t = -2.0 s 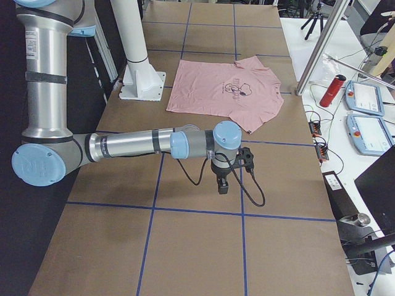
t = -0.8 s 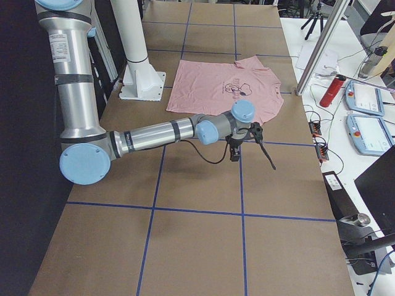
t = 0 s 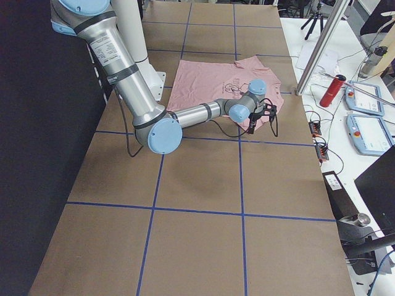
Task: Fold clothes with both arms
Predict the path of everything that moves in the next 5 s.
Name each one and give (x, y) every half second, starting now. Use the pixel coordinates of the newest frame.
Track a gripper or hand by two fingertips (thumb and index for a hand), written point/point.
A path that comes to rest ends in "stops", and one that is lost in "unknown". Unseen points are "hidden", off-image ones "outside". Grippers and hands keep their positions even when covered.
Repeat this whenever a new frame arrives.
long metal rod: (359, 89) (354, 101) (353, 105) stops
robot's left gripper: outside outside outside outside outside outside outside outside (225, 4)/(222, 7) (228, 24)/(227, 26) (240, 33)/(239, 36)
robot's right gripper: (254, 123)/(251, 133) (253, 126)/(250, 135) (252, 128)/(250, 135) (250, 130)/(250, 131) (249, 116)/(249, 116) (252, 106)/(252, 106) (255, 104)/(254, 105) (257, 98)/(254, 105) (251, 94)/(246, 107) (242, 96)/(237, 111) (238, 105)/(235, 121)

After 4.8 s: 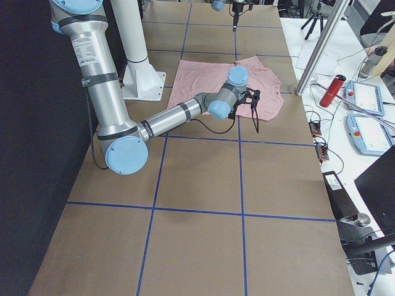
human hand: outside (347, 73)/(345, 64) (351, 60)/(348, 56) (356, 47)/(352, 47) (358, 39)/(354, 42) outside outside outside outside outside outside
robot's left gripper: (235, 30)/(234, 33) (244, 35)/(243, 39) (244, 36)/(244, 40) (247, 43)/(246, 46) (252, 50)/(249, 54) (254, 53)/(252, 57) (255, 55)/(253, 58) (255, 56)/(253, 59) (255, 57)/(254, 59) (256, 59)/(256, 59) (249, 68)/(249, 69)
robot's right gripper: (237, 101)/(232, 116) (242, 108)/(239, 125) (244, 109)/(241, 126) (244, 123)/(243, 140) (241, 130)/(239, 148) stops

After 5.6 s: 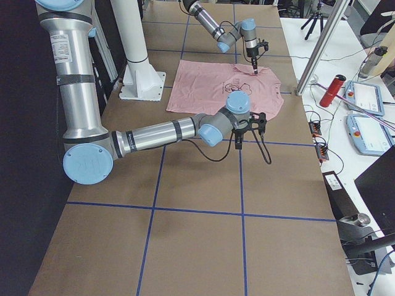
robot's left gripper: (256, 75)/(256, 75) (255, 71)/(255, 72) (240, 61)/(239, 63) (231, 56)/(230, 57) (230, 56)/(230, 57) (230, 56)/(229, 58) (230, 56)/(229, 58) (230, 55)/(229, 57) (229, 55)/(229, 57) (221, 53)/(222, 55) (201, 53)/(202, 55)
robot's right gripper: (241, 128)/(240, 146) (240, 122)/(238, 140) (220, 103)/(214, 117) (191, 99)/(184, 111) (175, 103)/(168, 113) (170, 103)/(162, 112) (170, 104)/(163, 112) (169, 107)/(164, 113) (167, 110)/(167, 110) (168, 104)/(168, 104) (168, 103)/(168, 103)

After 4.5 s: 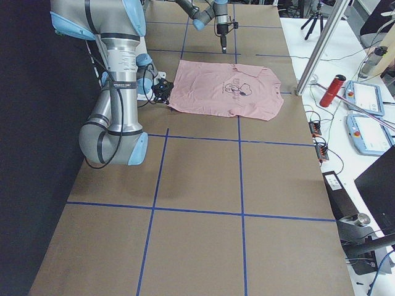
clear plastic bag: hidden hidden (371, 47) (356, 50) (341, 54) (328, 57) stops
robot's left gripper: (221, 53)/(221, 55) (200, 53)/(201, 55) (187, 53)/(189, 56) (183, 58)/(185, 62) (181, 61)/(183, 67) (180, 60)/(182, 66) (180, 62)/(181, 65) (180, 62)/(180, 62) (170, 58)/(170, 58) (173, 56)/(173, 56) (201, 56)/(201, 56)
robot's right gripper: (168, 104)/(168, 104) (168, 103)/(168, 103) (168, 102)/(168, 102) (168, 101)/(168, 101) (168, 101)/(168, 101) (168, 101)/(168, 101) (168, 101)/(168, 101) (169, 101)/(169, 101) (164, 97)/(164, 97) (171, 92)/(171, 92) (203, 93)/(203, 93)

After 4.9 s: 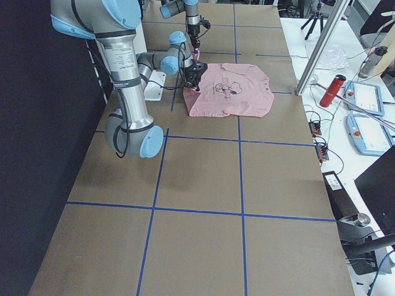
pink t-shirt: (227, 89) (234, 89) (240, 89) stops
robot's left gripper: (196, 55)/(196, 55) (227, 60)/(227, 60) (242, 58)/(242, 58) (246, 60)/(246, 60) (249, 58)/(249, 58) stops
robot's right gripper: (197, 91)/(197, 91) (226, 104)/(226, 104) (245, 106)/(245, 106) (252, 109)/(252, 109) (258, 108)/(258, 108) (260, 110)/(260, 110) (264, 110)/(264, 110) (261, 111)/(261, 112) (261, 112)/(259, 115) (253, 106)/(251, 111) (227, 106)/(223, 113)

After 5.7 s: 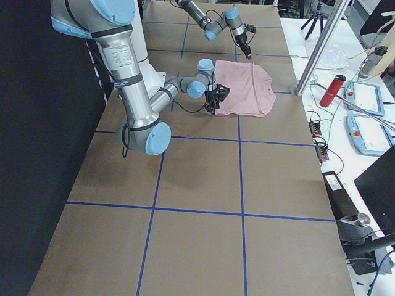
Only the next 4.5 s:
pink t-shirt: (243, 89) (242, 89) (242, 89) (235, 91) (210, 97) (193, 102) stops
robot's left gripper: (248, 59)/(250, 60) (248, 59)/(250, 60) (248, 59)/(250, 60) (248, 59)/(250, 60) (247, 58)/(248, 59) (237, 54)/(239, 55) (212, 56)/(216, 58) (196, 64)/(200, 67) (196, 67)/(199, 70) (196, 68)/(198, 71)
robot's right gripper: (217, 109)/(213, 115) (217, 111)/(213, 116) (216, 112)/(216, 112) (198, 102)/(198, 102) (161, 97)/(161, 97) (148, 95)/(146, 97) (160, 86)/(152, 96) (180, 86)/(171, 97) (184, 87)/(175, 98) (184, 88)/(175, 99)

